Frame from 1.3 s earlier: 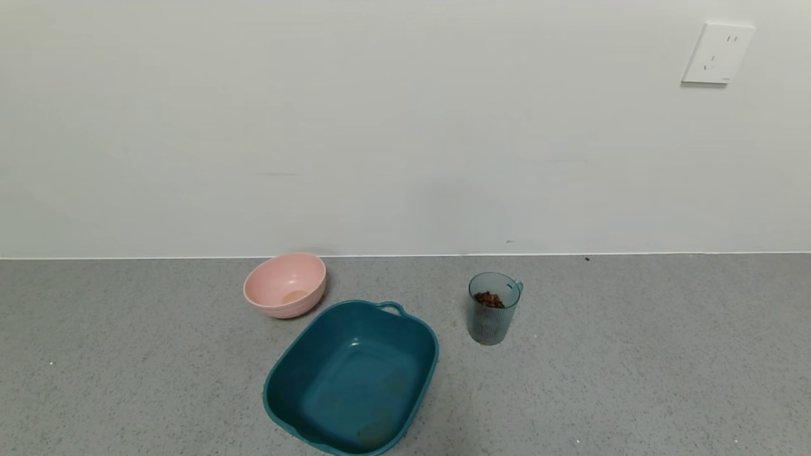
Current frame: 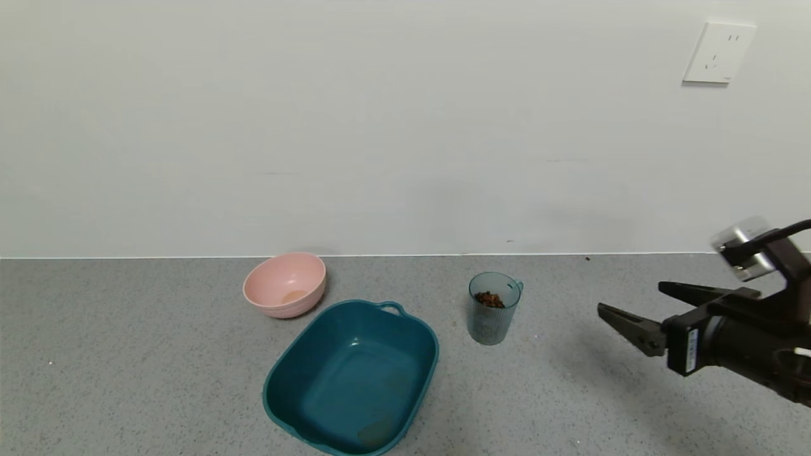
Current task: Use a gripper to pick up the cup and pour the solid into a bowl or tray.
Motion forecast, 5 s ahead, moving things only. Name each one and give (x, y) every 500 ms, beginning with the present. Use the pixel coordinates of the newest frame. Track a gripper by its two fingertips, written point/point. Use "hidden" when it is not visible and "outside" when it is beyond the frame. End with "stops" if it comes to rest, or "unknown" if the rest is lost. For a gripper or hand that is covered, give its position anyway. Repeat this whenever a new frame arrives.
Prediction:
translucent blue cup: (492, 308) (492, 308) (492, 308) (492, 308) (492, 308) (492, 308) (492, 308) (491, 307) (490, 307) (492, 295) (494, 280)
brown coffee beans: (489, 315) (489, 315) (489, 315) (489, 315) (489, 315) (489, 315) (489, 315) (488, 314) (488, 314) (490, 303) (492, 289)
robot's right gripper: (605, 309)/(663, 287) (522, 340)/(573, 315) (488, 344)/(535, 323) (477, 337)/(524, 321) (467, 323)/(515, 311) (463, 313)/(512, 303) (462, 312)/(510, 302) (467, 310)/(505, 302) (468, 311)/(506, 303) (470, 305)/(509, 296) (479, 286)/(519, 271)

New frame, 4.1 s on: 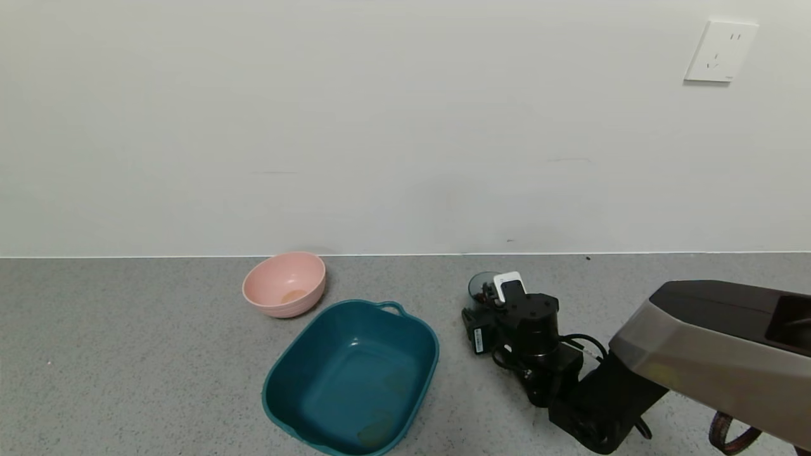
translucent blue cup: (490, 307) (493, 291) (495, 276) (491, 258) (480, 248) (463, 263) (453, 275) (447, 282) (442, 288) (439, 295) (428, 303)
brown coffee beans: (488, 314) (491, 299) (493, 285) (492, 267) (483, 256) (468, 269) (458, 280) (452, 286) (446, 292) (441, 299) (427, 308)
robot's right gripper: (468, 311)/(506, 303) (472, 301)/(511, 291) (479, 283)/(519, 266) (475, 269)/(514, 247) (466, 262)/(501, 230) (452, 287)/(477, 245) (447, 305)/(464, 258) (447, 308)/(456, 259) (448, 315)/(449, 266) (453, 310)/(443, 264) (445, 316)/(428, 272)

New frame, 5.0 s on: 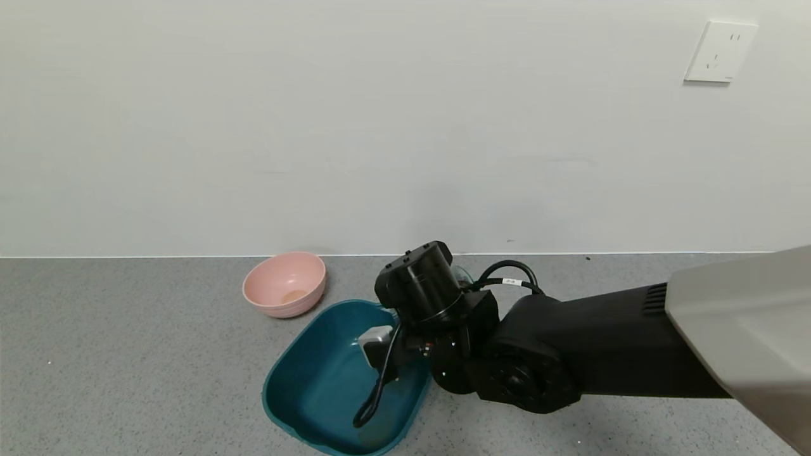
translucent blue cup: (428, 303) (425, 300) (424, 299) (424, 301) (427, 301) (427, 293) (441, 276) (464, 266) (487, 262) (508, 260) (520, 265)
brown coffee beans: (427, 308) (419, 313) (395, 349) (373, 388) (368, 394) stops
robot's right gripper: (445, 316)/(428, 272) (443, 312)/(419, 270) (442, 308)/(416, 268) (442, 310)/(416, 269) (444, 325)/(427, 279) (435, 319)/(433, 269) (440, 306)/(454, 258) (449, 292)/(482, 257) (465, 275)/(507, 260) (484, 263)/(527, 256) (500, 271)/(540, 267)

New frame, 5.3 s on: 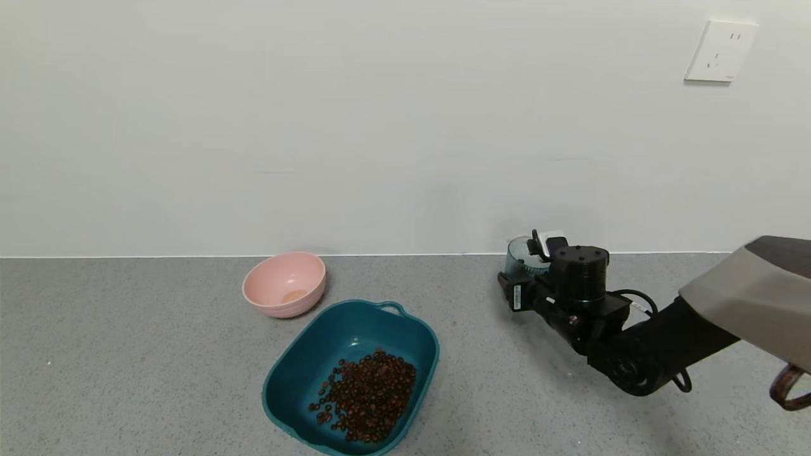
robot's right gripper: (506, 274)/(544, 270) (504, 280)/(540, 277) (499, 283)/(535, 279) (496, 284)/(537, 279) (495, 286)/(539, 280) (500, 293)/(546, 286) (524, 302)/(575, 289) (603, 342)/(667, 311) (727, 400)/(799, 355) outside outside

